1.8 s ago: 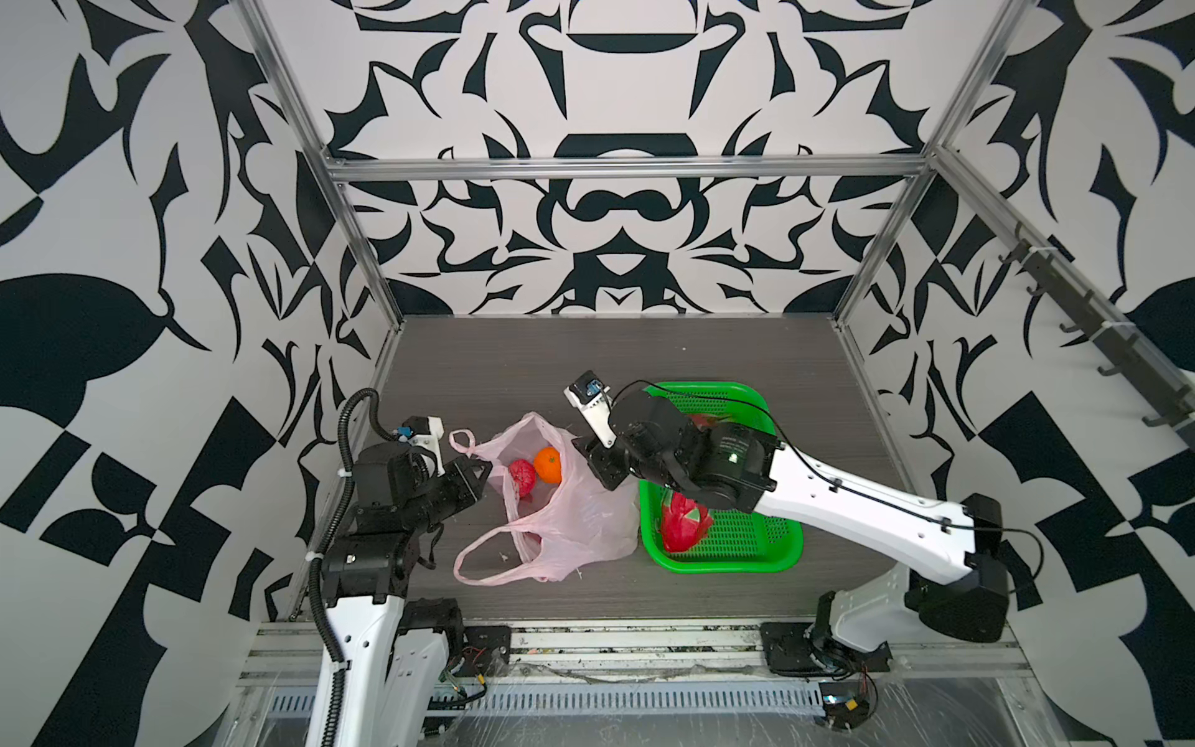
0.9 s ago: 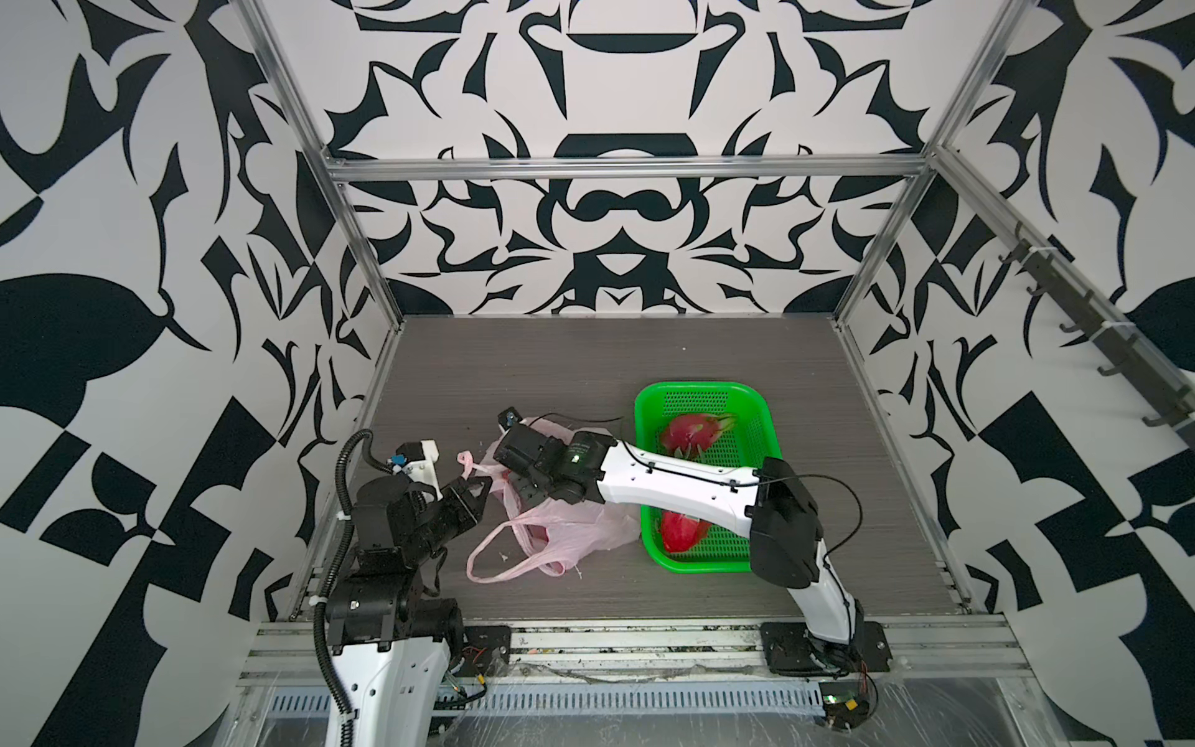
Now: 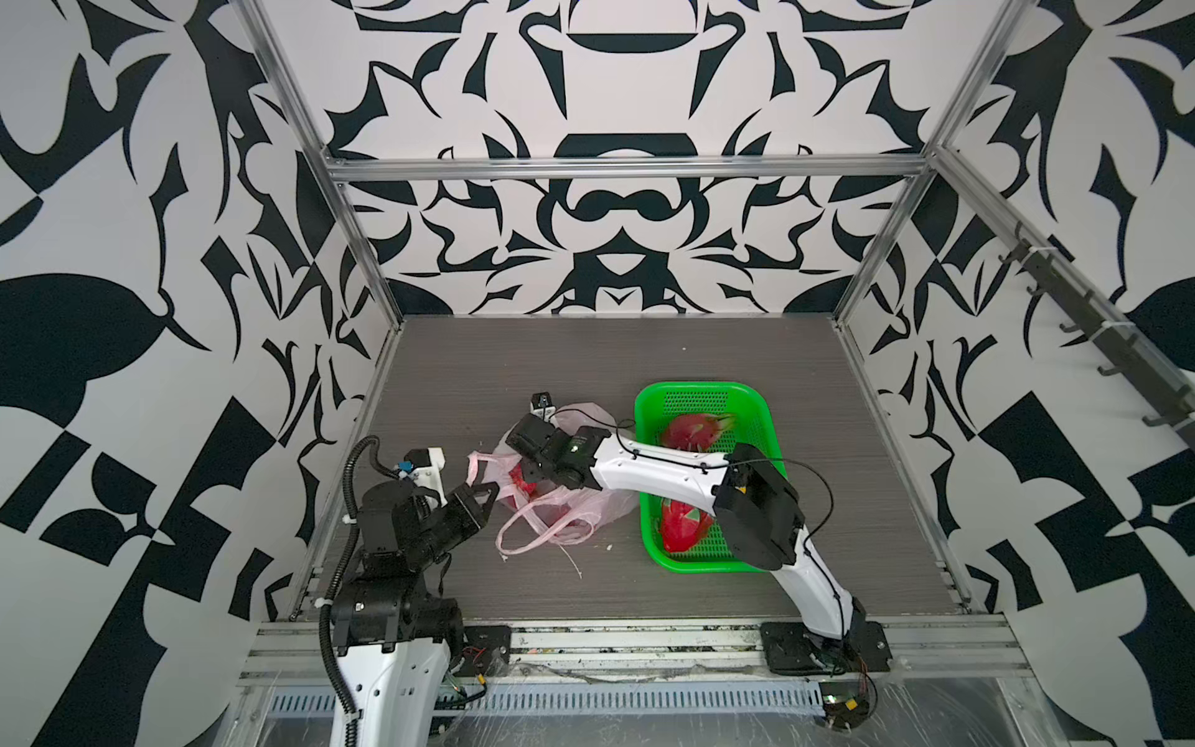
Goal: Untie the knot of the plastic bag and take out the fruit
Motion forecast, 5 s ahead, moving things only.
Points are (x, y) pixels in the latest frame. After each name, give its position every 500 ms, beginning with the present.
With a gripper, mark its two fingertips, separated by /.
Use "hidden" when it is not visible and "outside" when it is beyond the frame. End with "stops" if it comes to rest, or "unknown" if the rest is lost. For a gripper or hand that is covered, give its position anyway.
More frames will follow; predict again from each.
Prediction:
orange fruit: hidden hidden hidden hidden hidden (538, 456) (538, 458) (567, 442) (669, 440) (712, 456) (729, 467)
robot's right gripper: (522, 457)/(549, 452) (525, 447)/(556, 446) (524, 446)/(553, 447) (526, 444)/(549, 446) (535, 447)/(557, 447) (528, 455)/(550, 453) (523, 460)/(545, 454) (548, 446)/(570, 438) (667, 434)/(689, 432) (702, 454)/(725, 455) (717, 466)/(740, 468)

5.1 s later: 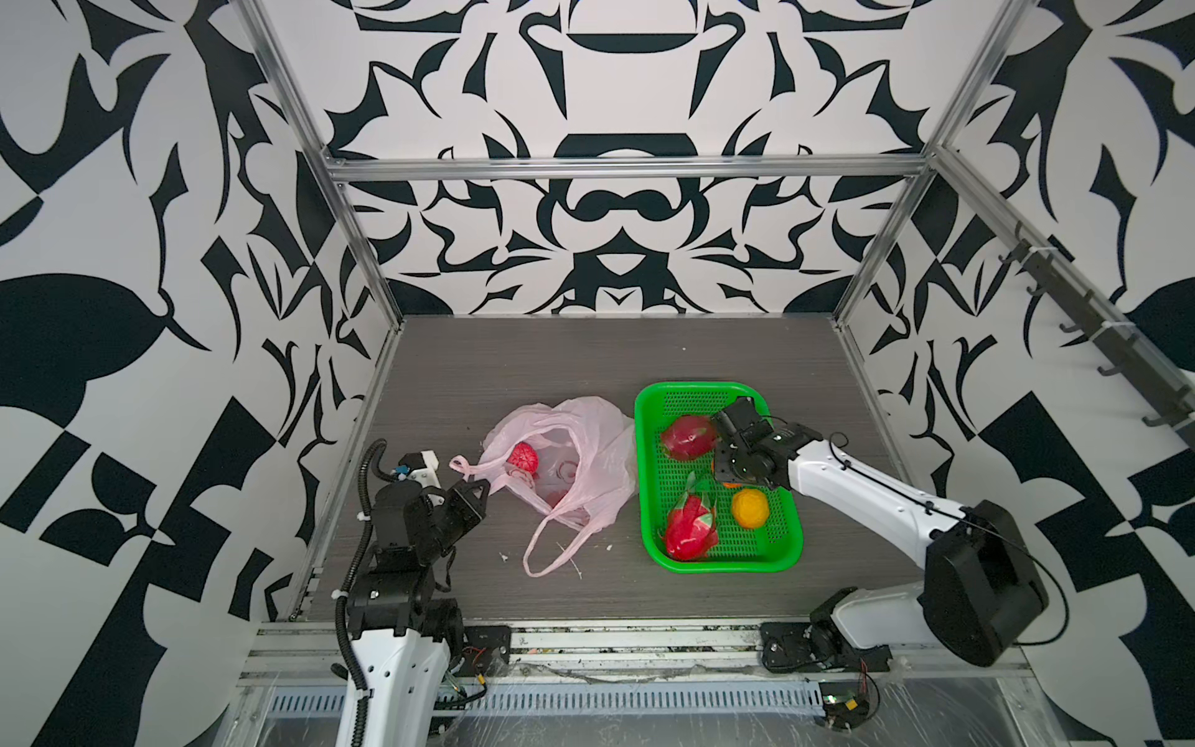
pink plastic bag: (560, 467) (560, 467) (560, 467) (560, 467) (558, 466) (554, 462) (544, 449) stops
robot's right gripper: (717, 465)/(739, 468) (711, 465)/(741, 467) (710, 459)/(749, 463) (626, 430)/(650, 424) (522, 471)/(539, 464) (504, 459)/(528, 454) (487, 456)/(517, 454) (481, 457)/(512, 456) (482, 453)/(509, 453) (486, 449)/(508, 450) (500, 454)/(520, 454)

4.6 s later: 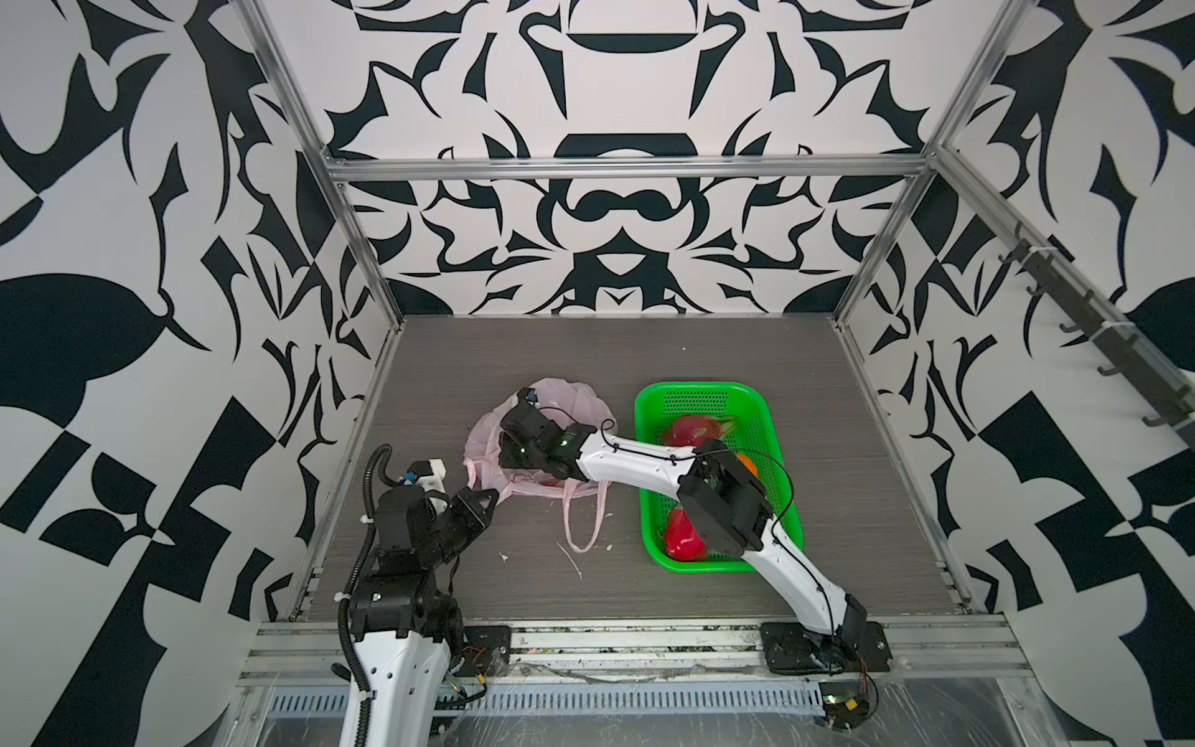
robot's right gripper: (488, 450)/(510, 451) (503, 454)/(523, 454) (517, 455)/(534, 455) (521, 455)/(537, 455) (532, 447)/(548, 447) (553, 456)/(568, 455) (545, 461)/(571, 460) (536, 463)/(565, 464) (536, 464)/(561, 464) (530, 461)/(556, 459) (526, 469)/(553, 463)

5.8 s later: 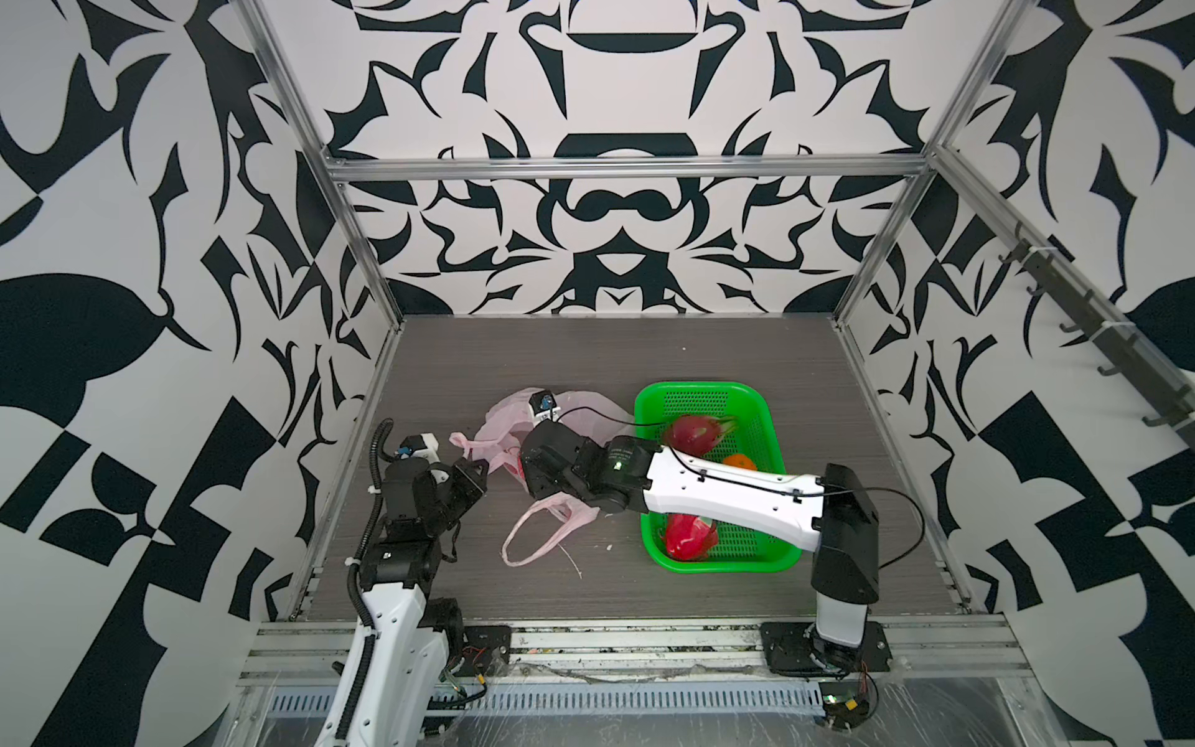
small round red fruit: (536, 469) (560, 437) (611, 426) (671, 444) (699, 459) (705, 464) stops
robot's left gripper: (485, 463)/(486, 462) (480, 453)/(480, 452) (480, 439)/(480, 439) (482, 437)/(482, 437) (483, 437)/(483, 437) (482, 437)/(484, 435) (468, 434)/(490, 417) (431, 425)/(472, 401) (391, 434)/(432, 402) (398, 465)/(442, 440) (431, 435)/(476, 424)
robot's right gripper: (519, 465)/(547, 455) (522, 443)/(551, 430) (596, 426)/(625, 418) (657, 446)/(686, 442) (688, 462)/(716, 460) (680, 464)/(714, 463) (681, 465)/(719, 464) (720, 434)/(761, 439) (793, 435)/(838, 451) (784, 421)/(834, 434) (763, 403)/(810, 410)

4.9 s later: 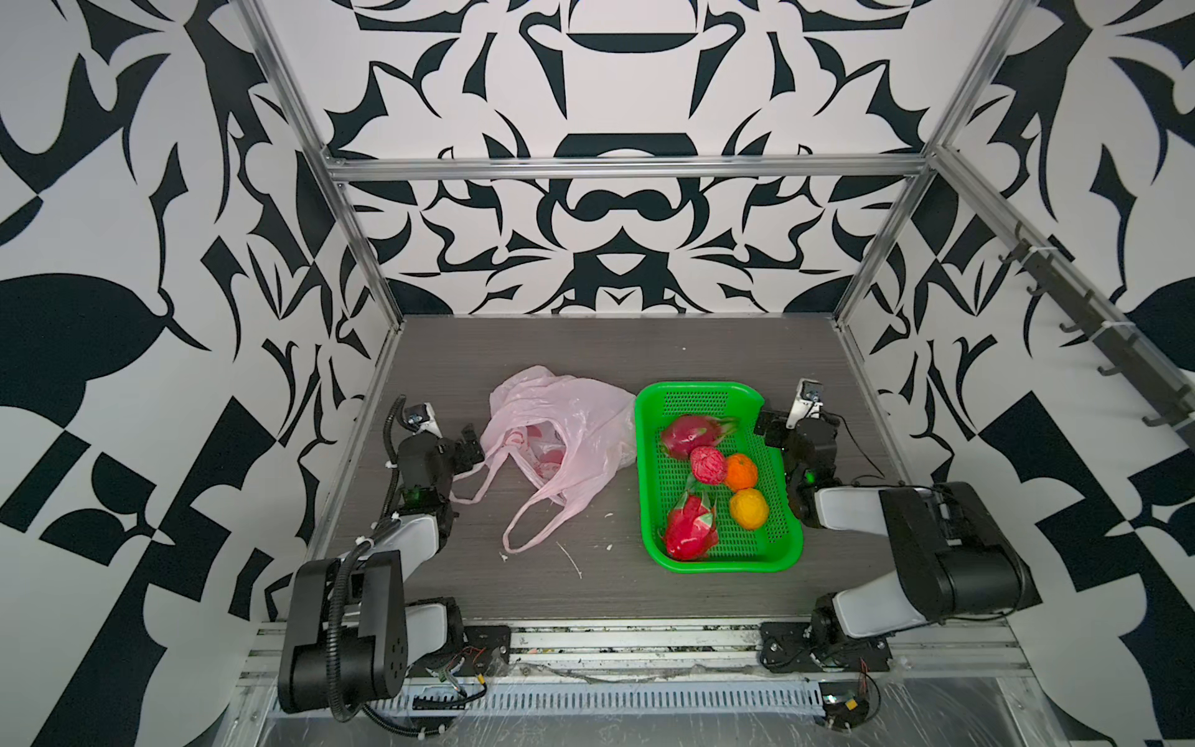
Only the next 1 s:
robot's left gripper: (425, 438)/(470, 424) (443, 439)/(487, 433) (450, 421)/(494, 417)

